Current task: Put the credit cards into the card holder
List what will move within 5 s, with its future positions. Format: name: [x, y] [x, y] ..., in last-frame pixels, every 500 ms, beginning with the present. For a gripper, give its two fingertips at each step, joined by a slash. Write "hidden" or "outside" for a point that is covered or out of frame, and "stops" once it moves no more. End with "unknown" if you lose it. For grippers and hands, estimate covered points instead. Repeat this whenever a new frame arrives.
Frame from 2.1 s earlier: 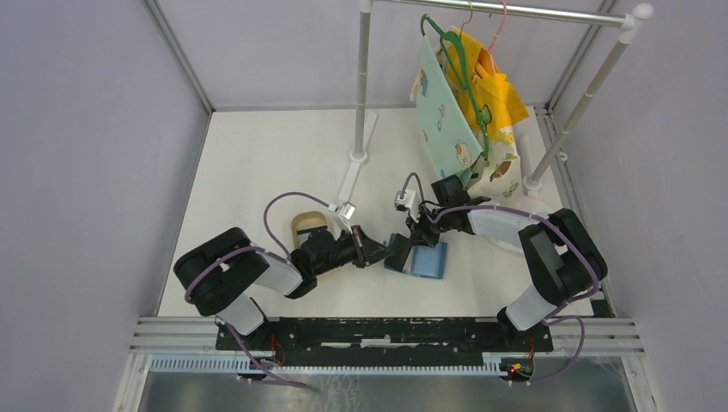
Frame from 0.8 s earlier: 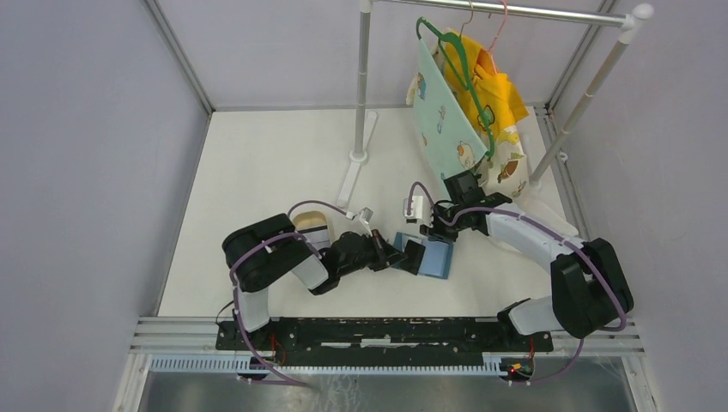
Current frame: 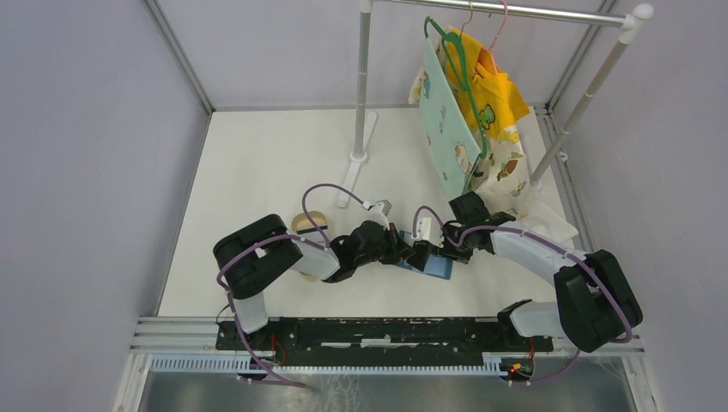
robot's left gripper: [414, 251]/[414, 251] [415, 248]/[415, 248] [418, 251]/[418, 251] [419, 252]/[419, 252] [421, 255]/[421, 255] [423, 257]/[424, 257] [422, 258]/[428, 257] [424, 260]/[431, 260] [426, 264]/[434, 264] [419, 262]/[429, 261] [416, 261]/[426, 260]

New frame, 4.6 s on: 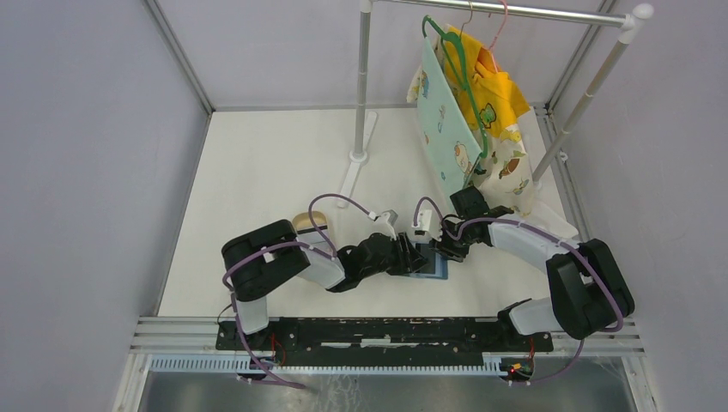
robot's left gripper: [418, 262]/[428, 261] [415, 261]/[426, 260] [410, 259]/[421, 259] [409, 260]/[409, 260] [417, 257]/[417, 257] [418, 257]/[418, 257] [413, 251]/[413, 251] [407, 247]/[407, 247] stops
robot's right gripper: [442, 258]/[444, 247] [441, 258]/[443, 247] [441, 258]/[443, 247] [441, 258]/[443, 247] [441, 258]/[443, 247] [442, 257]/[443, 246] [421, 247]/[428, 214] [424, 256]/[436, 235] [423, 249]/[437, 238] [422, 249]/[432, 243] [421, 253]/[431, 249]

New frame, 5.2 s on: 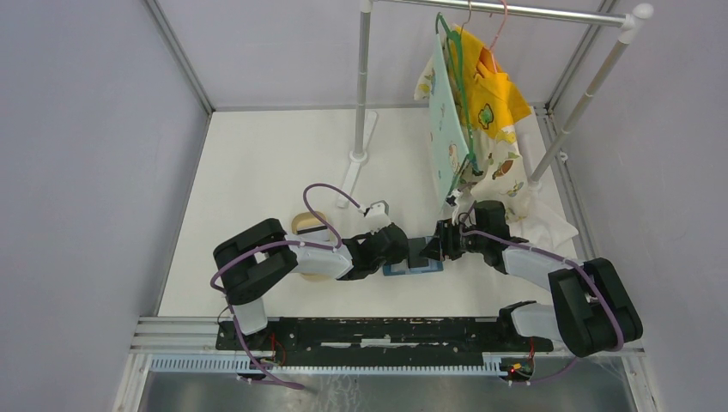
black credit card: [417, 253] [412, 253] [401, 251] stops
robot's left gripper: [404, 248]/[404, 248] [404, 249]/[404, 249] [404, 249]/[404, 249] [405, 249]/[405, 249] [403, 251]/[403, 251] [398, 252]/[398, 252] [382, 252]/[382, 252] [350, 243]/[357, 243] [314, 241]/[332, 239] [310, 240]/[324, 238] [319, 249]/[319, 249]
robot's right gripper: [419, 253]/[428, 250] [420, 251]/[426, 248] [418, 250]/[424, 248] [421, 251]/[424, 250] [426, 247]/[431, 241] [422, 257]/[424, 248] [418, 269]/[418, 256] [403, 259]/[402, 256] stops

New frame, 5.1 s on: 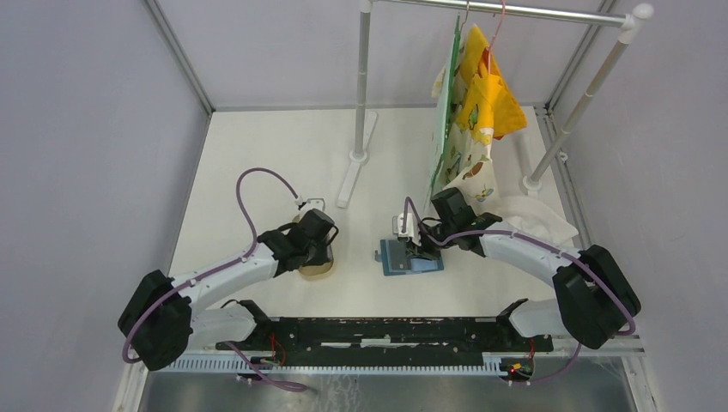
tan oval tray: [314, 246] [326, 240] [339, 233] stops
robot's left gripper: [323, 255]/[323, 255] [348, 253]/[348, 253] [366, 223]/[366, 223] [332, 222]/[355, 224] [329, 230]/[354, 234] [337, 229]/[352, 233] [336, 224]/[352, 227] [333, 227]/[349, 229] [333, 225]/[348, 226] stops
robot's right gripper: [406, 256]/[406, 252] [407, 255]/[407, 252] [409, 254]/[408, 250] [409, 254]/[408, 250] [410, 253]/[409, 249] [410, 253]/[410, 249] [409, 253]/[409, 250] [400, 255]/[399, 249] [364, 238]/[366, 230] [352, 239]/[357, 231] [344, 239]/[351, 231]

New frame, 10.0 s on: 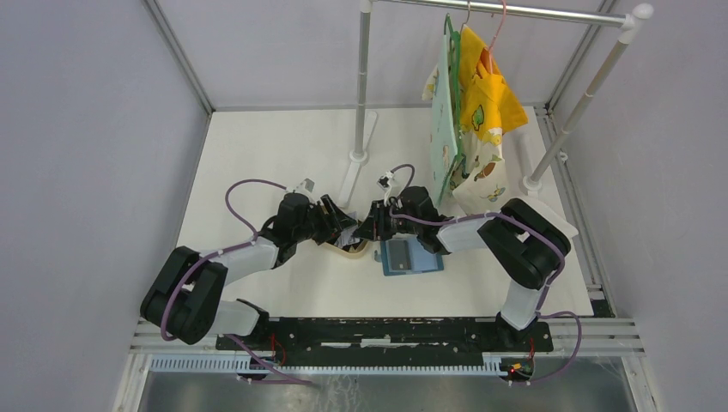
black credit card: [363, 230] [365, 229] [363, 226] [364, 219] [366, 212] [368, 210] stops
robot's right gripper: [354, 232]/[359, 231] [359, 231]/[361, 231] [365, 226]/[365, 226] [372, 221]/[372, 221] [374, 213]/[374, 213] [374, 211]/[374, 211] stops

